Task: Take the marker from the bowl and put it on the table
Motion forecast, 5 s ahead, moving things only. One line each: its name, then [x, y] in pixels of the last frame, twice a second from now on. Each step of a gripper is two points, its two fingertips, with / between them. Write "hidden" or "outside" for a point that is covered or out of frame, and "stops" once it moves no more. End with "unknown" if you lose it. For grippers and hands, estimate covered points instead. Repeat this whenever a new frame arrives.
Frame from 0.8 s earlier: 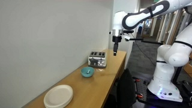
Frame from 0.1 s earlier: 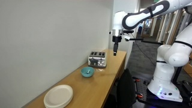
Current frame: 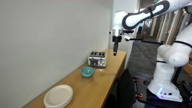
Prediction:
gripper: [115, 53]/[115, 55] [114, 52]/[113, 55] [103, 56]/[98, 58] [95, 62]/[88, 64] [92, 66]/[84, 66] [92, 68]/[85, 68] [92, 70]/[85, 69] [90, 72]/[85, 71] [89, 73]/[85, 73] [88, 73]/[87, 73] [87, 71]/[86, 71]

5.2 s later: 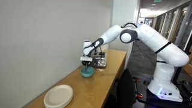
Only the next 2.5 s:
white marker with blue cap: [86, 69] [88, 67] [95, 70] [97, 77] [93, 87] [92, 89]
gripper: [87, 68]/[86, 68] [88, 67]/[87, 67] [95, 70]/[94, 70] [98, 77]/[97, 77] [94, 79]/[92, 79] [95, 76]/[88, 77]

